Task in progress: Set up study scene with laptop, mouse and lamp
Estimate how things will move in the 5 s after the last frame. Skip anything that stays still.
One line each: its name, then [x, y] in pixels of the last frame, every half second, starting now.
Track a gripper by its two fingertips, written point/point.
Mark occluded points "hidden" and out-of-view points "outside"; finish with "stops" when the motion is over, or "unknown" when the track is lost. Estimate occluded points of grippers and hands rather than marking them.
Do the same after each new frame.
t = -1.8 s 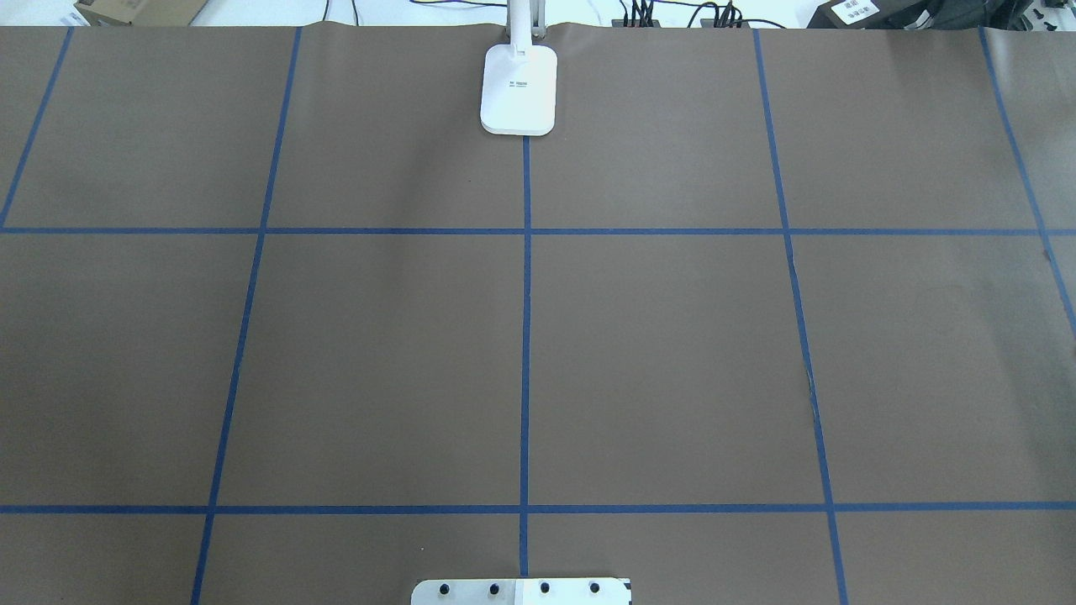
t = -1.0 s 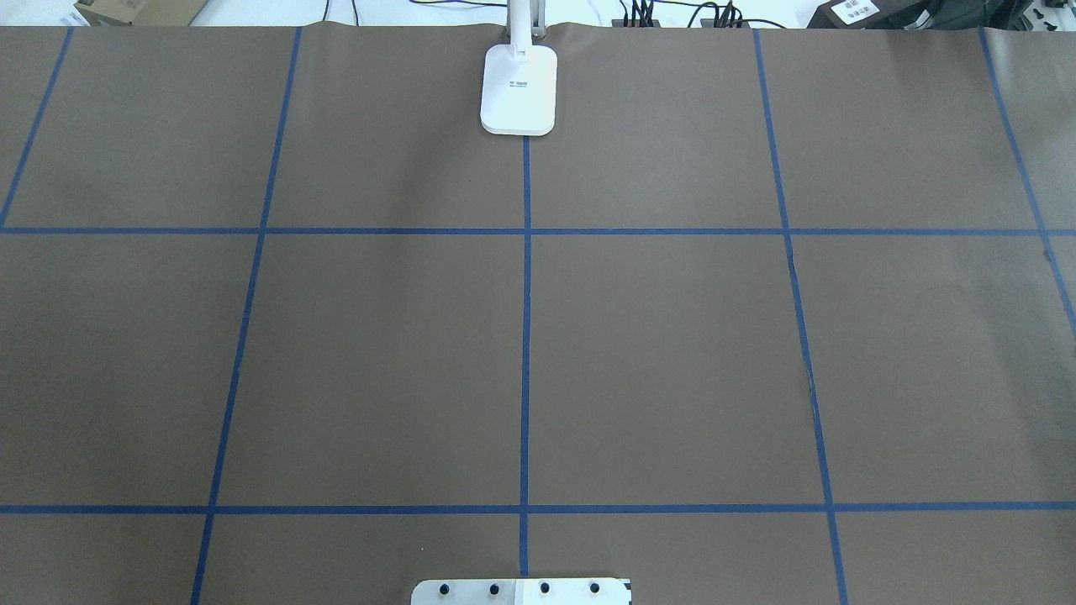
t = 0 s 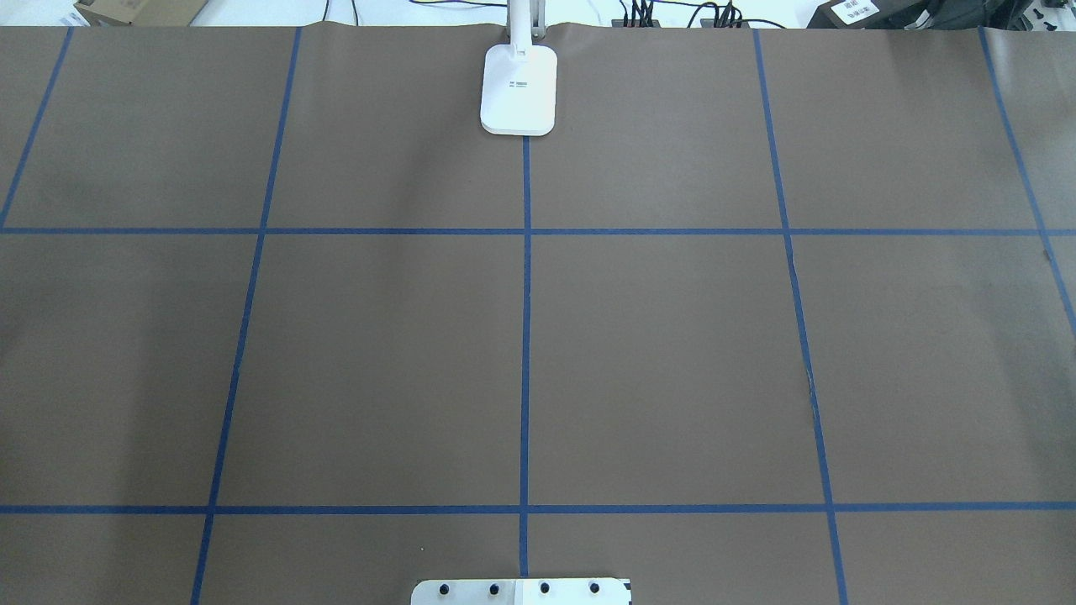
grey open laptop: hidden hidden hidden [245, 168] [381, 196] [421, 211] [433, 195] [442, 192] stops
robot's left gripper: outside outside outside [152, 63]/[153, 58] [344, 105]/[344, 101] [383, 122]/[384, 118] [397, 107]/[397, 104] [414, 111]/[414, 108] [413, 120]/[413, 110] [412, 143]/[412, 79] [400, 143]/[405, 71]

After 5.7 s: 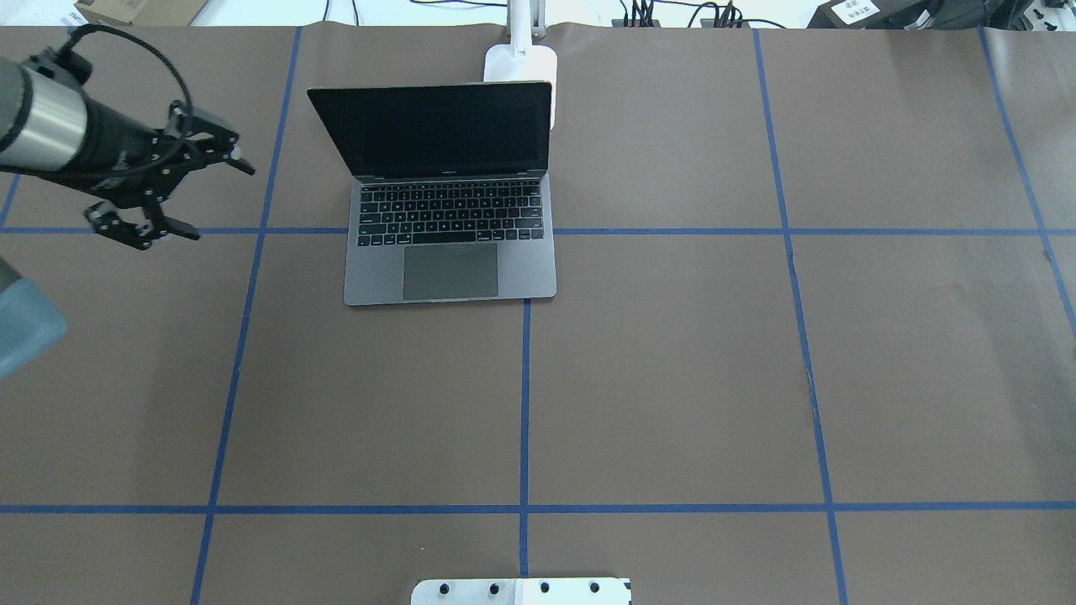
robot's left gripper: [208, 228]/[255, 168] outside/[31, 210] outside outside outside outside outside stops

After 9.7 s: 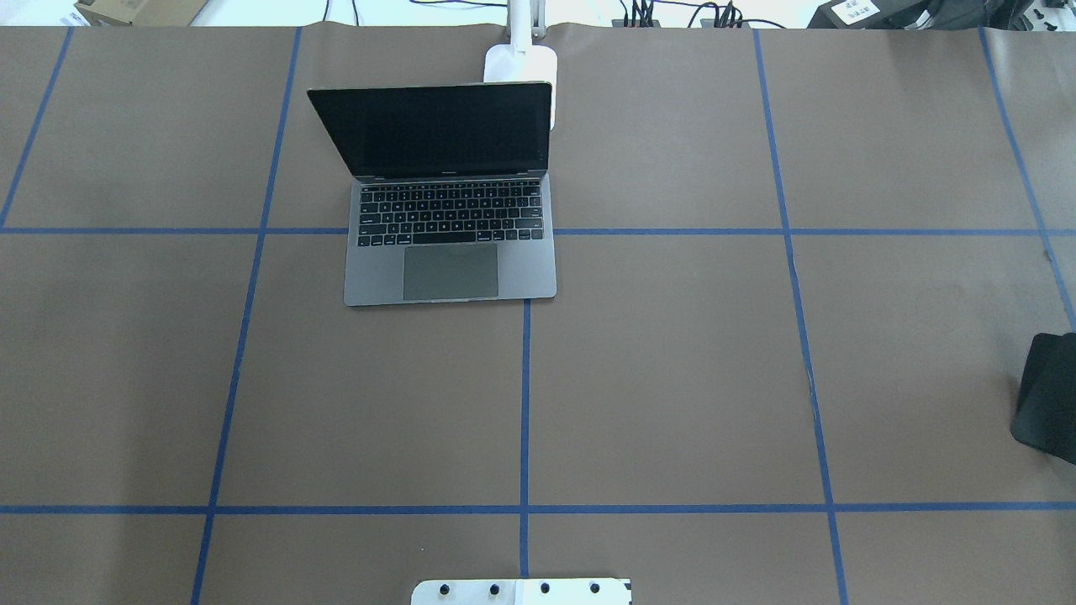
black mouse pad: [1054, 398] [946, 346] [839, 295] [765, 267] [726, 264] [731, 262] [745, 261] [758, 258] [749, 246] [719, 252] [692, 256]
robot's right gripper: outside [1006, 253]/[1006, 253] [830, 225]/[830, 225] [778, 216]/[778, 216] [758, 223]/[758, 223] [753, 225]/[753, 225] [768, 222]/[768, 222] [787, 212]/[787, 212] [766, 196]/[766, 196] [716, 201]/[716, 201] [664, 205]/[664, 205]

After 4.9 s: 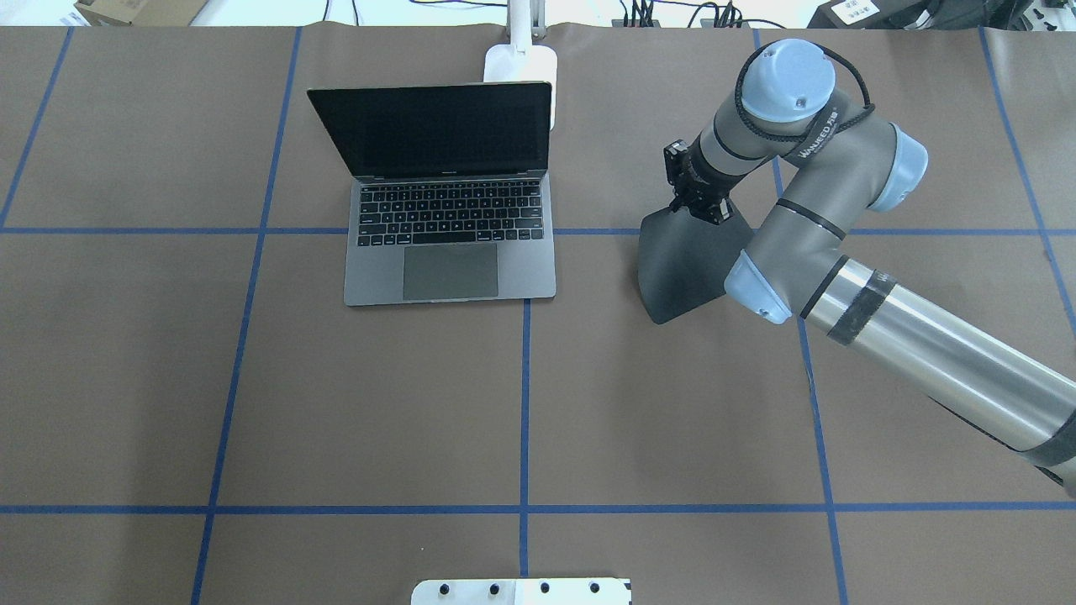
black mouse pad: [696, 257] [683, 254] [670, 252] stops
robot's right gripper: [678, 205]/[678, 205] [642, 203]/[642, 203] [650, 203]/[650, 203] [655, 202]/[655, 204] [651, 180]/[668, 212] [682, 170]/[731, 200] [776, 161]/[835, 172] [893, 177]/[954, 171] [959, 197]/[1019, 189] [969, 206]/[1030, 199] [1043, 227]/outside

